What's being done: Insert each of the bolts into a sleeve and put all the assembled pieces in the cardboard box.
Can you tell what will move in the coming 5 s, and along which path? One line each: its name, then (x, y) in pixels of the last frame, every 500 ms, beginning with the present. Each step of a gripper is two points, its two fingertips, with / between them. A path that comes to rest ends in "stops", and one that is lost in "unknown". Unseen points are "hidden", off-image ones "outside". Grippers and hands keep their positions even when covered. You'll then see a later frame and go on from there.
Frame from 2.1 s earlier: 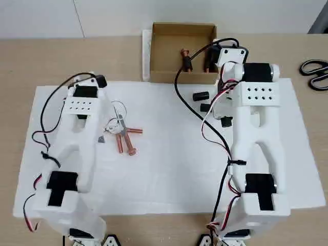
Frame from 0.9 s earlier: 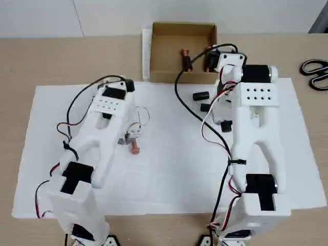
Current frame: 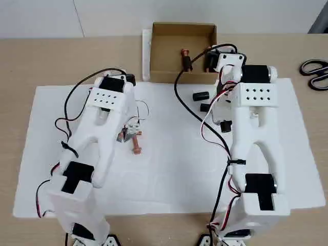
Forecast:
copper bolt: (126, 132) (126, 131) (126, 131) (126, 131) (126, 131) (126, 131) (126, 131) (122, 132) (116, 132) (113, 134) (111, 135)
copper bolt: (128, 126) (133, 120) (138, 114) (141, 112) (141, 112) (141, 112) (141, 112) (140, 113) stops
copper bolt: (135, 137) (138, 137) (141, 137) (142, 137) (142, 137) (142, 137) (142, 137) (141, 137) stops
left gripper: (120, 141)/(125, 141) (119, 137)/(124, 137) (119, 133)/(124, 132) (118, 132)/(128, 129) (118, 134)/(135, 126) (116, 137)/(136, 126) (111, 136)/(126, 127) (111, 133)/(121, 128) (109, 129)/(116, 127) (107, 127)/(116, 127) (106, 126)/(116, 128)

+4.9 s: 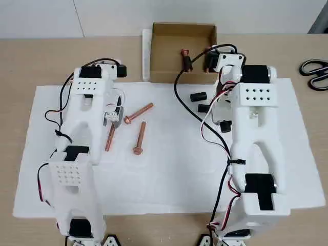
copper bolt: (111, 135) (110, 135) (109, 134) (95, 116) (81, 96) (72, 88) (94, 92) (116, 96) (130, 104) (138, 109) (144, 114)
black sleeve: (226, 125) (226, 125) (226, 125) (221, 116) (232, 120) (230, 122) hidden hidden hidden hidden hidden
left gripper: (106, 126)/(115, 128) (106, 129)/(116, 130) (107, 128)/(113, 129) (93, 108)/(99, 108) (77, 97)/(86, 97) (67, 90)/(78, 89) (89, 94)/(99, 91) (112, 98)/(122, 95) (125, 105)/(136, 103) (133, 110)/(144, 109) (140, 115)/(150, 114)
right gripper: (220, 124)/(232, 123) (220, 124)/(232, 123) (220, 124)/(232, 123) (216, 116)/(228, 115) (226, 122)/(239, 120) (220, 124)/(233, 122) (190, 133)/(202, 129) (170, 141)/(181, 135) (158, 146)/(168, 139) (155, 147)/(165, 140) (155, 147)/(165, 140)

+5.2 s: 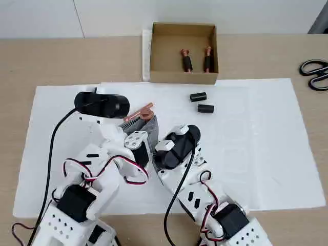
copper bolt: (147, 116) (149, 119) (148, 122) (148, 127) (149, 130) (148, 134) (148, 134) (149, 133) (148, 136) (153, 138) (161, 137)
left gripper: (142, 117)/(153, 116) (143, 120)/(155, 119) (143, 123)/(154, 123) (143, 128)/(155, 128) (143, 131)/(155, 131) (143, 135)/(155, 135) (142, 136)/(154, 136) (144, 134)/(156, 135) (143, 137)/(155, 138) (142, 139)/(159, 144) (120, 139)/(138, 142)

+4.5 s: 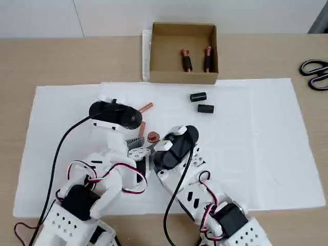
copper bolt: (153, 138) (161, 137) (169, 136) (203, 118) hidden hidden hidden hidden hidden hidden (200, 59)
left gripper: (142, 139)/(159, 144) (120, 139)/(138, 142) (98, 140)/(118, 140) (85, 141)/(105, 142) (83, 141)/(102, 144) stops
right gripper: (154, 147)/(163, 140) (160, 145)/(170, 138) (167, 143)/(177, 136) (199, 124)/(210, 121) (221, 71)/(234, 69) (206, 48)/(218, 46) (197, 51)/(209, 49) (194, 53)/(210, 52) (198, 67)/(215, 64) (199, 97)/(214, 89) (201, 111)/(214, 101)

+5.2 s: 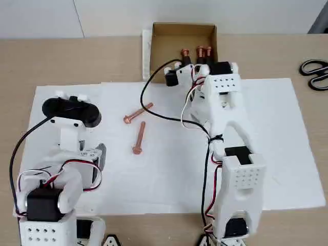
right gripper: (201, 117)/(214, 105) (199, 118)/(212, 104) (199, 119)/(210, 104) (200, 120)/(210, 105) (202, 123)/(213, 109) (205, 115)/(212, 106) (205, 114)/(212, 105) (210, 108)/(217, 99) (225, 107)/(233, 98) (223, 108)/(232, 99) (220, 110)/(231, 101)

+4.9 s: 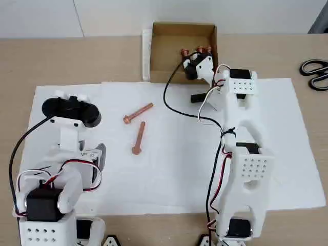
black sleeve: hidden hidden hidden hidden hidden (221, 115) (211, 129) (206, 136) (206, 137) (211, 133) (217, 128)
black sleeve: (198, 98) (198, 98) (198, 98) (199, 101) (199, 105) (200, 108) hidden hidden hidden hidden (200, 108)
left gripper: (83, 141)/(102, 144) (83, 141)/(102, 144) (83, 141)/(102, 144) (83, 141)/(102, 144) (83, 141)/(102, 144) (83, 141)/(102, 143) (84, 137)/(105, 139) (85, 136)/(106, 138) (85, 136)/(106, 138) (87, 131)/(107, 134) (94, 128)/(114, 131)
right gripper: (220, 110)/(231, 100) (220, 110)/(231, 101) (220, 111)/(231, 102) (219, 112)/(230, 105) (218, 113)/(229, 108) (215, 117)/(227, 113) (206, 131)/(217, 127) (197, 137)/(212, 133) (199, 137)/(213, 134) (205, 133)/(217, 130) (211, 129)/(223, 126)

